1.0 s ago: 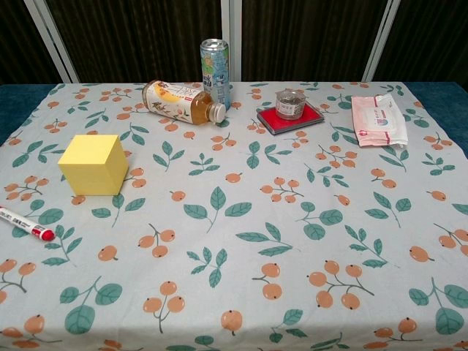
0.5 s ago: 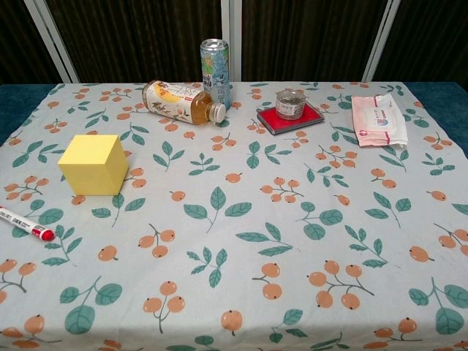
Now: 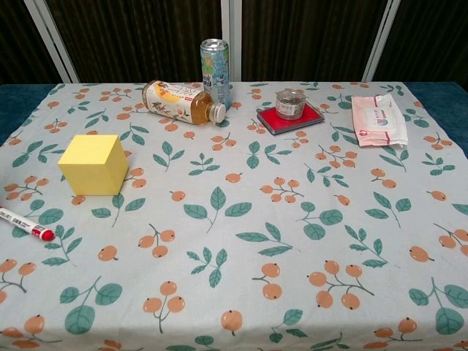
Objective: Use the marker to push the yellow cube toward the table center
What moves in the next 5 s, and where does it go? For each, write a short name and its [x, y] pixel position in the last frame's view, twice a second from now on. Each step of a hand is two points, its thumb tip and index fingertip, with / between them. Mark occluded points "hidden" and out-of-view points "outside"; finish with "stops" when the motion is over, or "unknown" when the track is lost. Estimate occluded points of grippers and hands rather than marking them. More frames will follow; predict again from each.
red and white marker: [15, 219] [15, 219] [15, 219] [15, 219] [17, 216] [11, 199] [13, 176] [46, 171] [89, 162] [140, 164] [180, 168]
yellow cube: [94, 165] [94, 165] [94, 165] [94, 165] [94, 165] [94, 165] [100, 164] [115, 164] [148, 161] [200, 165] [240, 168]
silver and black robot hand: outside [0, 216]/[15, 192] [1, 222]/[22, 201] [4, 224]/[21, 207] [7, 222]/[12, 210] [7, 220]/[7, 207] outside [52, 175]/[48, 162] [80, 168]/[75, 156] [129, 170]/[124, 158] [165, 173]/[160, 161]

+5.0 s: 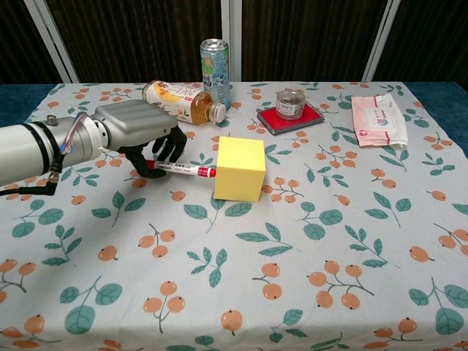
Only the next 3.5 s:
red and white marker: [180, 168] [196, 165] [203, 166] [226, 169] [189, 155] [78, 161] [80, 173] [80, 173]
yellow cube: [240, 168] [258, 169] [268, 170] [293, 171] [297, 173] stops
silver and black robot hand: [165, 173]/[160, 161] [179, 170]/[174, 157] [193, 170]/[184, 159] [216, 175]/[209, 163] [174, 161]/[167, 149] [63, 169]/[56, 156] [58, 173]/[80, 143] outside

